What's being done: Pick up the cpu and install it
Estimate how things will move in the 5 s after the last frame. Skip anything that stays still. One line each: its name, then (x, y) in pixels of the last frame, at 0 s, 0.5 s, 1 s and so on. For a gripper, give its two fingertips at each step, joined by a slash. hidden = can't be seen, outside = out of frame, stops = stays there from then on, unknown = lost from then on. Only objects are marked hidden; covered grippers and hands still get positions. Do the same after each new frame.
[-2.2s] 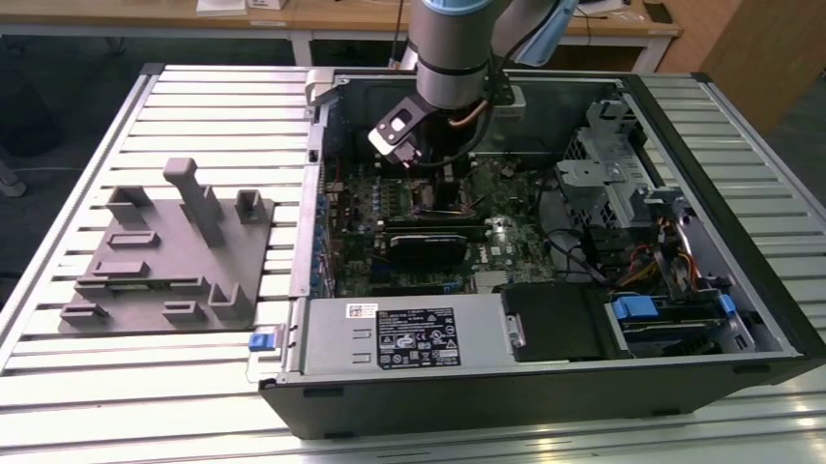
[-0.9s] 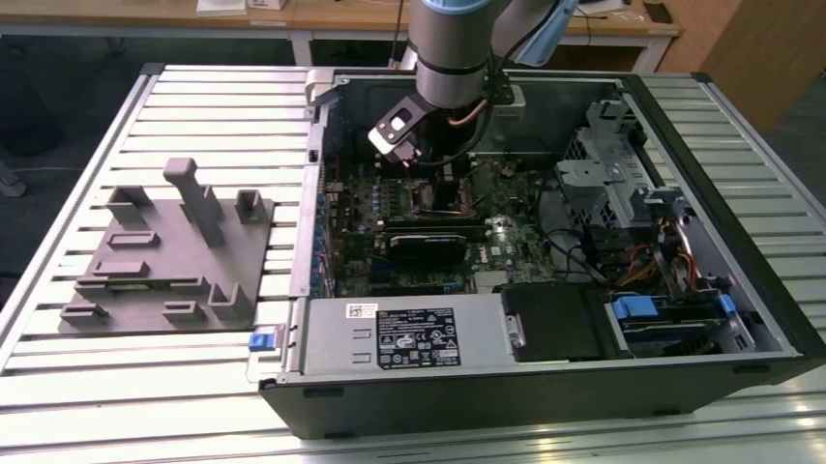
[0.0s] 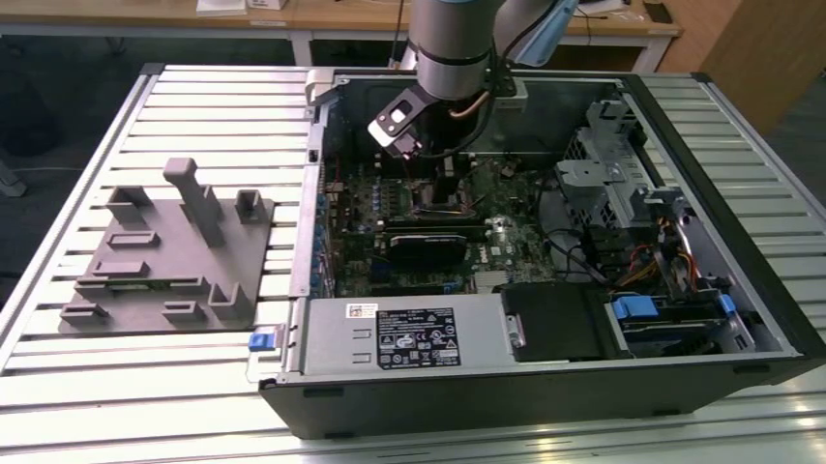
gripper: (439, 208)/(437, 185) (439, 204)/(437, 191) (439, 200)/(438, 197) (438, 197)/(438, 197) (439, 196)/(439, 196) (439, 196)/(439, 195) (439, 194)/(439, 194) (439, 192)/(439, 192) stops

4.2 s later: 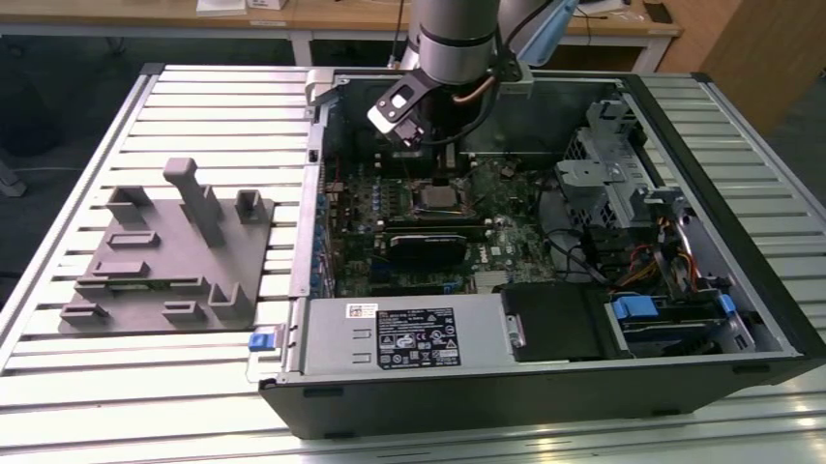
gripper: (440, 189)/(440, 189) (440, 188)/(440, 187) (440, 184)/(440, 184) (441, 182)/(441, 182) (441, 184)/(441, 184) (441, 183)/(441, 183) (442, 177)/(442, 177) (443, 169)/(443, 169) stops

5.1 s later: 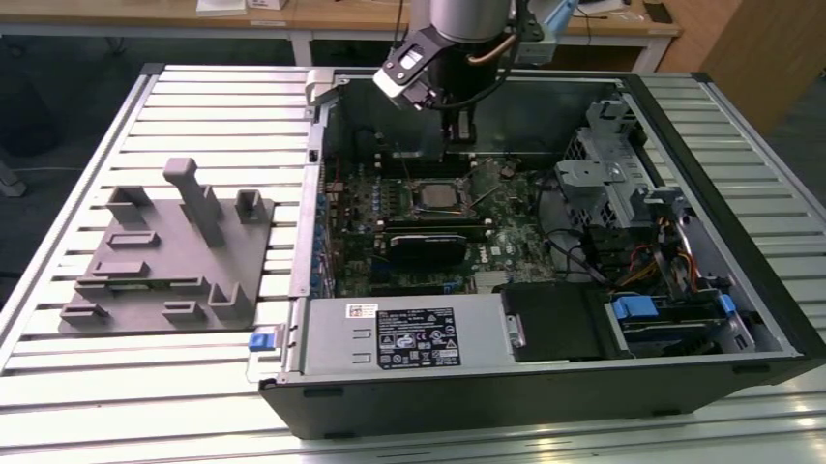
gripper: (450, 168)/(450, 167) (457, 168)/(457, 167) (461, 168)/(461, 167) (464, 168)/(464, 167) (467, 168)/(467, 167) (472, 168)/(472, 168) (477, 169)/(477, 169) (481, 169)/(481, 169) (486, 170)/(486, 169) (488, 170)/(488, 170) (499, 169)/(499, 169)

